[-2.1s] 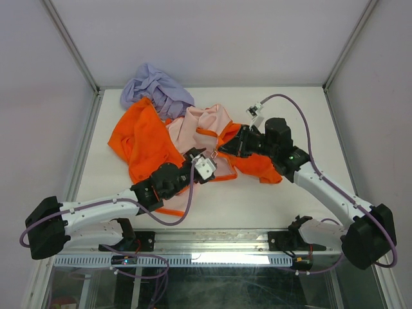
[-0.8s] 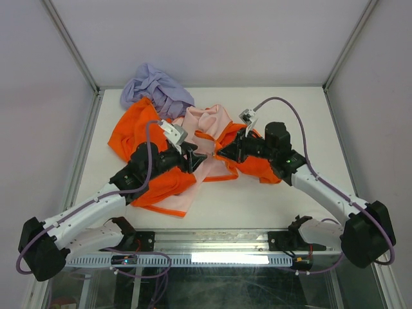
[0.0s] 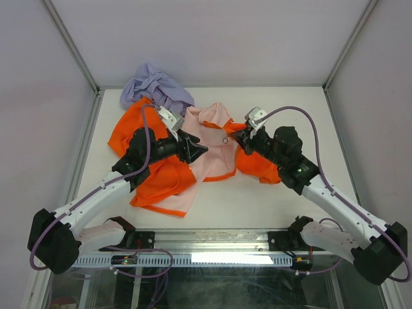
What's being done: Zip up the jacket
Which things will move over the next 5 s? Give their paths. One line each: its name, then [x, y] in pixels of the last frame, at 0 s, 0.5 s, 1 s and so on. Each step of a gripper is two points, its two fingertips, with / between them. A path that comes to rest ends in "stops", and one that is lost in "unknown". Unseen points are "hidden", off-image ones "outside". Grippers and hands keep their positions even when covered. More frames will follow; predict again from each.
robot's left gripper: [200, 139]/[207, 147] [185, 158]/[196, 158] [179, 185]/[189, 181] [181, 183]/[193, 180] [184, 182]/[186, 182] [176, 178]/[180, 177] [182, 177]/[182, 177] [188, 158]/[188, 158] [190, 141]/[190, 142] stops
robot's right gripper: [232, 132]/[232, 132] [222, 148]/[222, 148] [220, 150]/[220, 150] [220, 155]/[220, 155] [222, 155]/[222, 155] [222, 157]/[222, 157] [223, 158]/[223, 158] [218, 155]/[218, 155] [209, 154]/[209, 154] [202, 149]/[202, 149] [200, 149]/[200, 149]

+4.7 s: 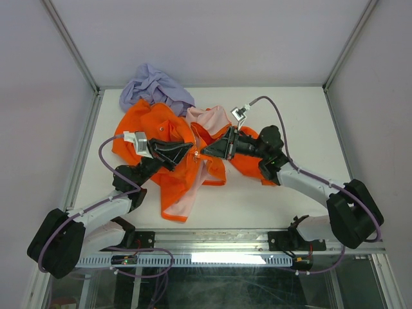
robot's left gripper: [192, 142]/[192, 142] [192, 142]/[192, 142] [192, 142]/[192, 142] [192, 144]/[192, 144] [194, 145]/[194, 146] [193, 146]/[193, 146] [193, 148]/[193, 148] [197, 144]/[198, 144] [204, 153]/[204, 153] [206, 157]/[206, 157] [206, 157]/[207, 157]
robot's right gripper: [200, 150]/[200, 150] [200, 149]/[200, 149] [200, 148]/[200, 148] [200, 145]/[200, 145] [200, 145]/[200, 145] [200, 143]/[200, 143] [200, 142]/[200, 142] [205, 137]/[207, 137] [216, 150]/[225, 136] [210, 173]/[216, 157] [207, 169]/[212, 155]

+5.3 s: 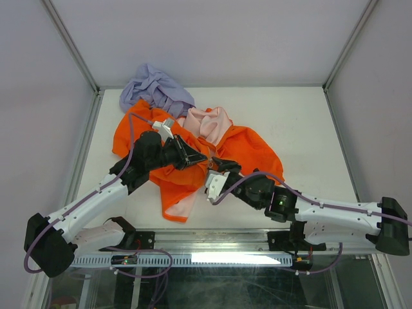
robot's left gripper: [206, 157]/[207, 157] [206, 158]/[206, 158] [205, 161]/[205, 161] [198, 178]/[199, 178] [186, 188]/[192, 186] [193, 175]/[206, 171] [201, 181]/[204, 179] [197, 177]/[198, 177] [195, 179]/[196, 179] [196, 176]/[196, 176] [197, 175]/[197, 175]
robot's right gripper: [208, 167]/[212, 158] [209, 165]/[209, 165] [211, 156]/[211, 156] [208, 141]/[208, 141] [202, 145]/[202, 145] [210, 150]/[213, 147] [200, 159]/[205, 156] [197, 167]/[202, 165] [194, 170]/[197, 168] [194, 172]/[194, 170] [206, 163]/[208, 157]

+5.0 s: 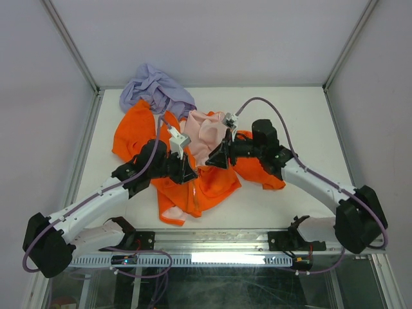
robot's left gripper: [197, 175]/[197, 175] [201, 174]/[201, 174] [202, 176]/[202, 176] [202, 175]/[202, 175] [201, 176]/[201, 176] [200, 179]/[200, 179] [197, 184]/[197, 184] [193, 183]/[193, 184] [191, 177]/[191, 177] stops
robot's right gripper: [205, 162]/[208, 157] [205, 178]/[206, 174] [201, 177]/[203, 171] [202, 173]/[203, 170] [203, 169]/[203, 168] [200, 176]/[201, 170] [196, 180]/[197, 173] [194, 184]/[193, 177] [198, 181]/[199, 177] [194, 179]/[195, 173] [191, 175]/[192, 171]

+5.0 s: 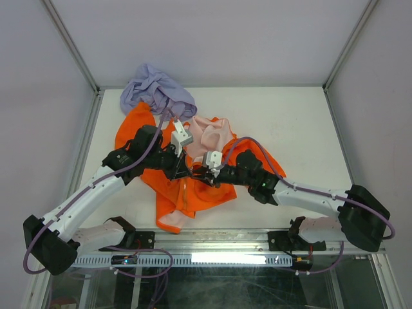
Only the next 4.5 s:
orange jacket with pink lining: [194, 162] [194, 162] [194, 162] [194, 162] [195, 162] [208, 160] [221, 159] [232, 158] [239, 160] [239, 162]
robot's left gripper: [192, 174]/[192, 174] [191, 176]/[191, 176] [191, 176]/[191, 177] [192, 178]/[192, 178] [191, 180]/[191, 180] [191, 177]/[191, 177] [188, 170]/[188, 170] [187, 149]/[188, 150] [162, 134]/[183, 147] [114, 142]/[138, 144]
robot's right gripper: [191, 174]/[192, 171] [195, 168]/[195, 168] [193, 180]/[194, 172] [193, 176]/[193, 168] [192, 176]/[192, 176] [205, 142]/[205, 142] [266, 102]/[266, 102] [300, 91]/[300, 91] [314, 104]/[341, 104] [318, 139]/[348, 145]

